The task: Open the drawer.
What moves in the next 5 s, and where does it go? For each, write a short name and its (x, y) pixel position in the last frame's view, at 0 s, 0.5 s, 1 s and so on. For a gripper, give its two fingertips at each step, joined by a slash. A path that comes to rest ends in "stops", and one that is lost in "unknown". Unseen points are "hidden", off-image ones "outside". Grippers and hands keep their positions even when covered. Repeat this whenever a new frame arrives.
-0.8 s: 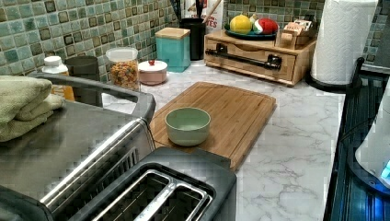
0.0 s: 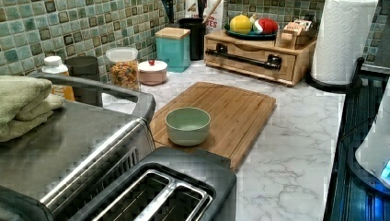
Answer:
wooden drawer with black handle: (257, 55) (257, 55) (257, 55) (257, 55) (257, 55) (257, 55) (257, 55) (257, 55) (257, 55) (255, 56) (248, 60)
black robot gripper: outside (178, 35)/(201, 26) (204, 47)/(223, 37) (216, 53)/(233, 43) (218, 55)/(233, 44) (219, 59)/(235, 49) (223, 66)/(239, 55) (231, 78)/(246, 66) (233, 82)/(248, 70) (226, 84)/(243, 72) (214, 89)/(233, 78)

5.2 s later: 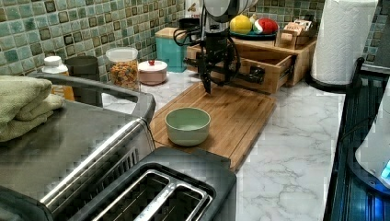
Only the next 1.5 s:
wooden drawer with black handle: (244, 63) (235, 68) stops
black robot gripper: (208, 93)/(227, 81) (197, 100)/(217, 87) (191, 101)/(213, 87) (191, 101)/(213, 87)

